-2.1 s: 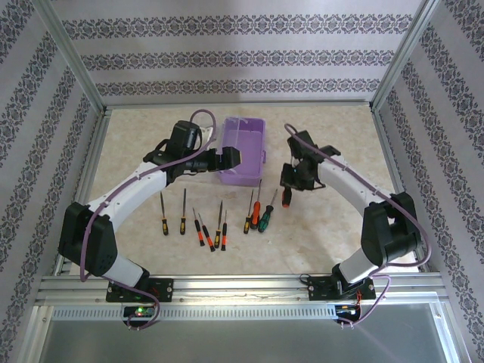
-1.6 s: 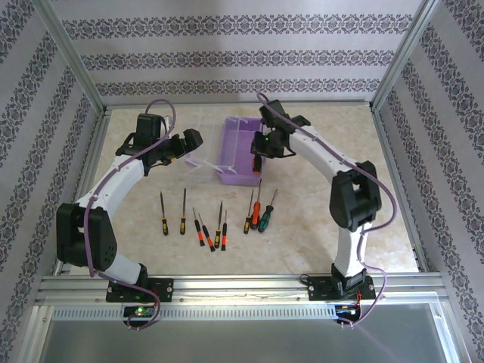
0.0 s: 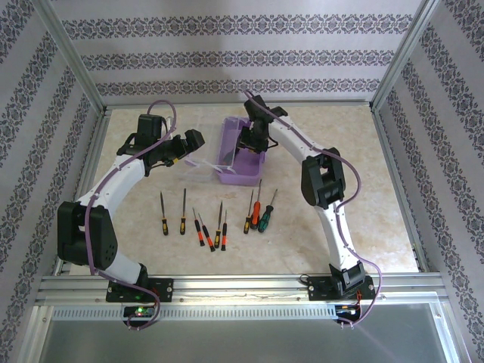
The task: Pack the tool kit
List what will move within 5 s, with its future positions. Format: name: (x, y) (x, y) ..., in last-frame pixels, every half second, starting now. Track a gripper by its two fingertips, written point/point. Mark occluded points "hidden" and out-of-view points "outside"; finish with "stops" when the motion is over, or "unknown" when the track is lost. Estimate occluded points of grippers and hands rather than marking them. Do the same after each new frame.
green-handled screwdriver: (268, 212) (268, 212) (268, 212) (268, 212) (271, 209) (273, 204) (276, 198) (270, 184) (259, 163) (254, 153) (249, 152)
robot's left gripper: (183, 154)/(202, 142) (188, 153)/(205, 141) (222, 167)/(241, 160) (223, 167)/(243, 162) (223, 167)/(243, 162) (223, 167)/(242, 163) (219, 168)/(239, 164) (211, 164)/(232, 159) (189, 155)/(208, 144) (184, 154)/(202, 142) (183, 153)/(200, 140)
robot's right gripper: (242, 147)/(250, 150) (259, 143)/(268, 146) (271, 201)/(282, 204) (262, 205)/(272, 208) (266, 210)/(272, 211) (269, 207)/(275, 209) (274, 197)/(280, 198) (268, 177)/(273, 178) (256, 158)/(261, 159) (253, 144)/(258, 146) (245, 148)/(250, 151)

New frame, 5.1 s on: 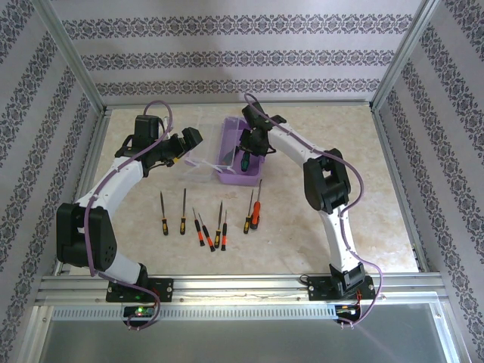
large orange-handled screwdriver: (257, 206) (257, 206) (257, 206) (257, 206) (257, 206) (257, 206) (258, 206) (262, 206) (270, 205) (287, 201) (286, 195)
robot's left gripper: (184, 153)/(201, 139) (184, 153)/(201, 139) (186, 153)/(202, 139) (189, 152)/(203, 138) (212, 161)/(229, 152) (224, 170)/(244, 165) (222, 171)/(242, 167) stops
robot's right gripper: (245, 148)/(250, 151) (242, 151)/(248, 154) (242, 146)/(249, 149) (249, 145)/(261, 145) (268, 169)/(278, 169) (267, 193)/(275, 194) (254, 207)/(265, 209) (256, 211)/(264, 212) (269, 208)/(276, 209) (282, 204)/(292, 207) (284, 204)/(291, 205)

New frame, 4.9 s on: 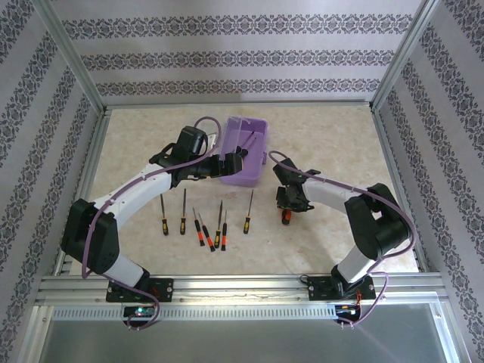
purple toolbox with clear lid: (227, 149) (227, 149) (227, 149) (227, 149) (227, 149) (228, 150) (228, 150) (228, 150) (237, 153) (251, 159) (253, 160)
black screwdriver with red cap: (239, 147) (239, 147) (239, 147) (239, 147) (240, 147) (240, 147) (240, 147) (240, 147) (251, 150) (265, 157) (268, 158)
green-handled screwdriver: (244, 153) (244, 153) (244, 153) (244, 153) (245, 152) (246, 152) (247, 152) (247, 152) (258, 155) (274, 161) (278, 163)
large orange-handled screwdriver: (288, 201) (279, 170) (270, 152) (264, 147) (261, 150) (258, 153) (256, 154) (255, 154) (265, 156) (280, 162) (284, 163)
robot's left gripper: (219, 170)/(241, 167) (199, 158)/(219, 149) (194, 154)/(213, 145) (190, 153)/(210, 143) (190, 153)/(209, 143) (188, 153)/(207, 142) (182, 152)/(201, 142) (179, 156)/(199, 147) (203, 165)/(222, 163) (211, 169)/(234, 171) (159, 146)/(184, 137)
robot's right gripper: (284, 205)/(291, 206) (277, 175)/(284, 176) (265, 161)/(271, 162) (253, 145)/(259, 146) (248, 153)/(254, 154) (249, 151)/(257, 153) (256, 145)/(266, 148) (284, 180)/(296, 184) (287, 184)/(299, 187) (290, 183)/(302, 187) (269, 209)/(286, 214)

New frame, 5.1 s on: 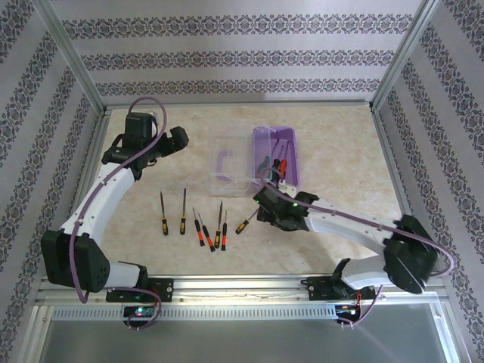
file with black-yellow handle: (251, 216) (251, 216) (261, 219) (272, 221) (277, 222) (295, 220) (317, 205) (293, 173) (266, 155) (255, 153) (253, 154)
robot's left gripper: (158, 147)/(182, 137) (162, 150)/(185, 139) (164, 150)/(187, 139) (165, 150)/(188, 139) (167, 151)/(189, 140) (173, 152)/(194, 141) (197, 155)/(209, 140) (197, 153)/(209, 139) (193, 155)/(207, 141) stops
robot's right gripper: (265, 213)/(283, 218) (238, 213)/(257, 217) (248, 223)/(259, 225) (270, 227)/(275, 229) (271, 228)/(275, 229) (290, 229)/(293, 230) (314, 212)/(318, 214) (294, 177)/(298, 178) (255, 156)/(258, 156) (251, 161)/(255, 162) (249, 161)/(255, 164)

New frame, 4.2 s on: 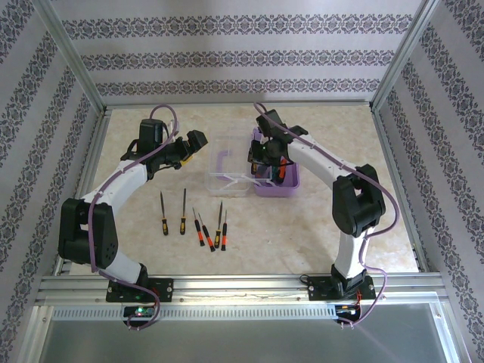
file with black-yellow handle: (163, 213) (163, 213) (163, 213) (163, 213) (163, 213) (163, 213) (165, 213) hidden hidden (246, 184) (256, 186)
robot's left gripper: (192, 155)/(207, 142) (191, 155)/(207, 141) (186, 155)/(203, 143) (147, 159)/(169, 150) (149, 219)/(163, 213) (157, 227)/(170, 222) (164, 230)/(169, 228) (166, 217)/(169, 217) (205, 200)/(207, 200) (241, 209)/(244, 209) (248, 208)/(251, 209)
robot's right gripper: (252, 160)/(256, 161) (249, 162)/(255, 164) (250, 155)/(257, 158) (264, 166)/(274, 169) (269, 185)/(278, 188) (270, 188)/(279, 190) (272, 190)/(280, 192) (270, 189)/(279, 191) (250, 188)/(257, 189) (247, 179)/(254, 182) (254, 182)/(260, 185)

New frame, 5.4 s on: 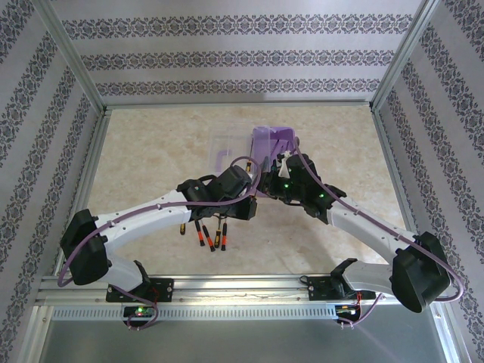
file with black-yellow handle: (259, 186) (265, 173) (265, 162) (256, 158) stops
robot's left gripper: (251, 209)/(253, 210) (240, 209)/(259, 213) (193, 205)/(220, 207) (191, 207)/(218, 209) (191, 207)/(218, 208) (179, 202)/(206, 200) (166, 215)/(194, 211) (172, 226)/(187, 224) (177, 227)/(185, 226) (180, 227)/(183, 227) (183, 220)/(185, 220)
robot's right gripper: (253, 182)/(255, 183) (258, 181)/(258, 181) (264, 144)/(264, 145) (255, 152)/(256, 152) (251, 149)/(256, 152) (263, 135)/(270, 138) (293, 166)/(307, 170) (301, 180)/(309, 183) (289, 180)/(296, 183) (286, 181)/(293, 184) (284, 181)/(291, 184)

